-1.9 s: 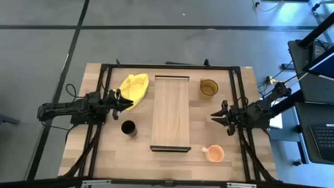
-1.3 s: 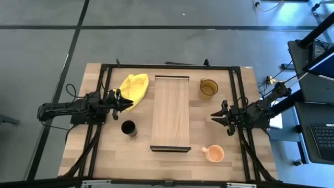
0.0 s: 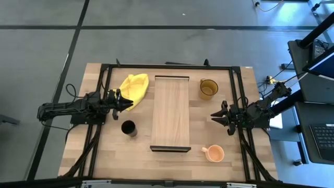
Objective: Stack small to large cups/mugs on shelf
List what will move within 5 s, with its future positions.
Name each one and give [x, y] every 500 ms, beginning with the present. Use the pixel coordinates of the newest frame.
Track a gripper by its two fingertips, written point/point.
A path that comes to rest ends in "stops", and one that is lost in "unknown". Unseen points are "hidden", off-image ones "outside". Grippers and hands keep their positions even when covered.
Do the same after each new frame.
robot's right gripper: [211, 119]/[211, 116] [211, 116]/[211, 113] [212, 107]/[212, 106] [213, 105]/[213, 104] [217, 100]/[217, 98] [229, 86]/[229, 84] [229, 86]/[228, 85] [236, 86]/[235, 84] [223, 88]/[224, 86] [226, 119]/[227, 116] [222, 139]/[224, 136]

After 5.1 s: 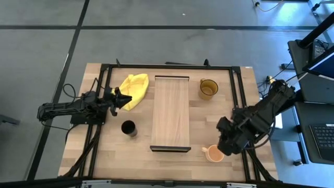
robot's right gripper: [220, 137]/[221, 134] [217, 134]/[218, 131] [221, 136]/[223, 133] [221, 135]/[223, 132] [218, 132]/[220, 129] [222, 143]/[224, 140] [220, 148]/[221, 145] stops

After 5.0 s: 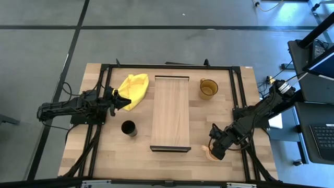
pink ceramic mug: [213, 152] [212, 153] [214, 144] [212, 129] [194, 107] [178, 93] [175, 87] stops
robot's left gripper: [132, 101]/[131, 102] [132, 101]/[131, 102] [131, 100]/[131, 101] [131, 99]/[131, 101] [131, 99]/[131, 101] [131, 99]/[131, 100] [131, 102]/[132, 103] [131, 101]/[132, 103] [131, 101]/[132, 102] [131, 108]/[131, 109] [131, 109]/[131, 110]
robot's right gripper: [217, 148]/[219, 146] [218, 146]/[218, 146] [220, 142]/[220, 142] [217, 121]/[217, 120] [194, 98]/[194, 97] [180, 82]/[180, 82] [177, 81]/[177, 80] [175, 82]/[176, 77] [186, 64]/[188, 60] [206, 73]/[209, 71] [215, 87]/[219, 85]

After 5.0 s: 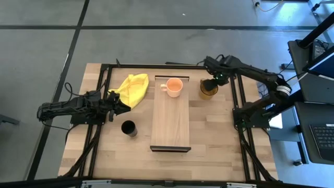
amber glass mug: [208, 89] [208, 89] [206, 89] [205, 88] [204, 88] [204, 87] [208, 90] [205, 96] [202, 101] [196, 108] [182, 118]
robot's right gripper: [215, 87]/[219, 85] [213, 90]/[217, 89] [213, 86]/[217, 86] [212, 85]/[214, 84] [212, 85]/[213, 85] [213, 83]/[213, 83] [214, 83]/[215, 83] [212, 89]/[212, 89] [217, 92]/[217, 92] [202, 100]/[203, 100] [184, 110]/[184, 110]

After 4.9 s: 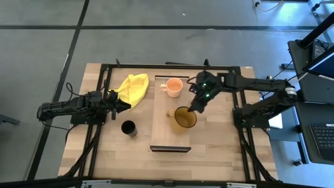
amber glass mug: [183, 119] [178, 114] [173, 108] [174, 107] stops
robot's left gripper: [131, 106]/[131, 107] [131, 107]/[131, 108] [131, 107]/[131, 109] [131, 106]/[131, 108] [131, 106]/[131, 108] [131, 106]/[131, 108] [131, 106]/[131, 108] [131, 106]/[131, 108] [129, 110]/[129, 111] [124, 110]/[124, 111] [124, 121]/[124, 121]
robot's right gripper: [188, 111]/[188, 110] [180, 104]/[180, 104] [174, 100]/[174, 99] [176, 99]/[177, 99] [177, 98]/[178, 97] [176, 96]/[177, 95] [171, 90]/[171, 89] [165, 99]/[166, 97] [161, 107]/[161, 105] [159, 101]/[160, 99] [179, 100]/[180, 97]

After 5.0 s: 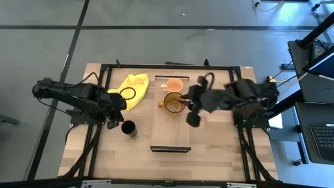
tall dark cup: [129, 128] [129, 128] [129, 128] [129, 128] [130, 128] [134, 127] [143, 125] [156, 123] [167, 127] [169, 128] [170, 128]
robot's left gripper: [124, 121]/[124, 121] [126, 120]/[126, 122] [126, 121]/[126, 123] [130, 120]/[130, 122] [130, 121]/[130, 121] [132, 122]/[132, 122] [136, 113]/[136, 114] [155, 115]/[155, 115] [166, 119]/[166, 119] [169, 118]/[169, 118] [170, 119]/[170, 119]
robot's right gripper: [179, 100]/[180, 97] [195, 106]/[199, 100] [196, 108]/[200, 101] [196, 108]/[200, 101] [196, 108]/[200, 101] [196, 108]/[200, 101] [195, 109]/[199, 102] [201, 100]/[206, 96] [211, 87]/[216, 85] stops

